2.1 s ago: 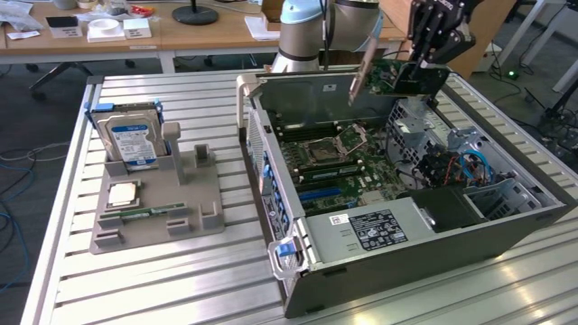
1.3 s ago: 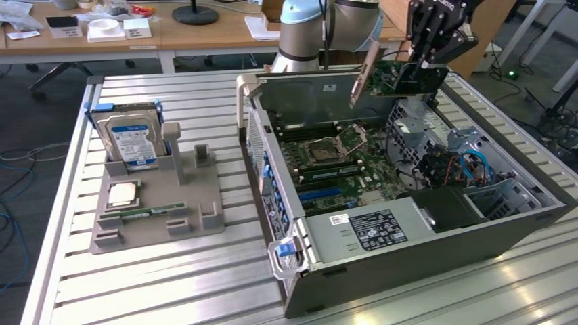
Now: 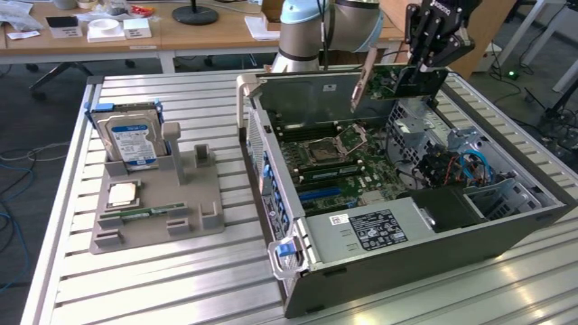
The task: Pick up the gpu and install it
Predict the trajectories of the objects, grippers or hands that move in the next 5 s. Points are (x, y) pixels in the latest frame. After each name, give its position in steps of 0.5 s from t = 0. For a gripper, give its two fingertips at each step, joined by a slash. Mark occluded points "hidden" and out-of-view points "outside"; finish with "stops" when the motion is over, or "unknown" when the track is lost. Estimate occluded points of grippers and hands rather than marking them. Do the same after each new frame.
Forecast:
green graphics card: (399, 81) (398, 83) (397, 84) (397, 84) (396, 85) (394, 86) (393, 87) (392, 90) (391, 92) stops
gripper: (410, 75)/(415, 81) (408, 78)/(413, 84) (407, 79)/(412, 84) (407, 79)/(412, 84) (405, 79)/(410, 85) (404, 79)/(409, 85) (403, 81)/(408, 87) (400, 85)/(405, 91) (398, 88)/(403, 94) stops

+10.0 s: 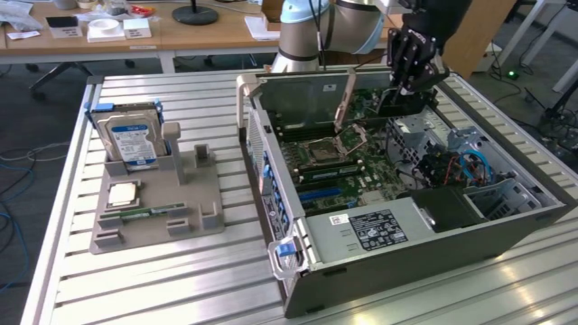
green graphics card: (382, 102) (381, 102) (379, 102) (377, 103) (376, 103) (375, 104) (374, 105) stops
gripper: (393, 97)/(397, 103) (391, 97)/(395, 103) (390, 97)/(394, 103) (387, 98)/(391, 104) (386, 98)/(391, 104) (386, 99)/(390, 105) (385, 100)/(389, 106) stops

